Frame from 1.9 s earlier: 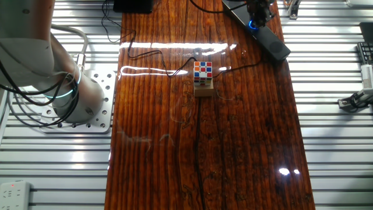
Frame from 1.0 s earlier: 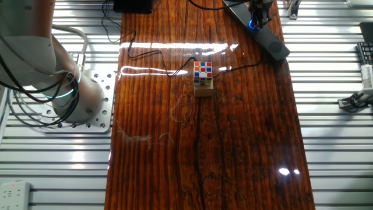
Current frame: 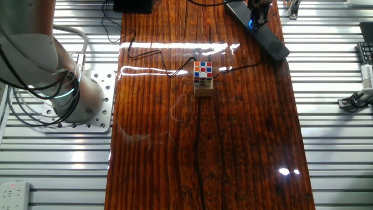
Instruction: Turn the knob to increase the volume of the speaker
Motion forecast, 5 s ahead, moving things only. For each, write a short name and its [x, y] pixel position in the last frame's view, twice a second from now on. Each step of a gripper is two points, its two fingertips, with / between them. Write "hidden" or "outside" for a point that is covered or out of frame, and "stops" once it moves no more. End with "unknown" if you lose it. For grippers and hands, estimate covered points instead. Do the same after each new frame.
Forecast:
gripper: [255, 22]/[255, 28] [255, 22]/[255, 28] [255, 22]/[256, 28] [255, 22]/[256, 28] [254, 21]/[256, 30] [253, 21]/[257, 29] [253, 20]/[259, 28] [252, 21]/[261, 27] stops

